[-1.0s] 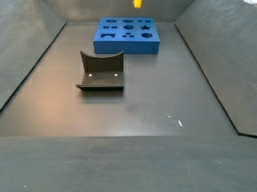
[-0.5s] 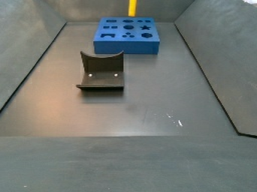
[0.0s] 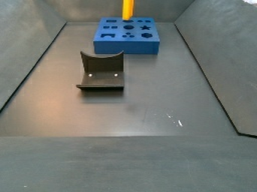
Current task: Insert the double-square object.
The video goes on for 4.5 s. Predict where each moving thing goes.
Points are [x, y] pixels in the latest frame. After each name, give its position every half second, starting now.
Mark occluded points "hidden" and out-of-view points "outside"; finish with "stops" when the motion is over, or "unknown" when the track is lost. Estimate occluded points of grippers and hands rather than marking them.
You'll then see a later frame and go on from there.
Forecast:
yellow double-square peg: [128, 6] [122, 8] [116, 8] [113, 8] [114, 8] [114, 8] [113, 8] [110, 10] [108, 11] [108, 12]

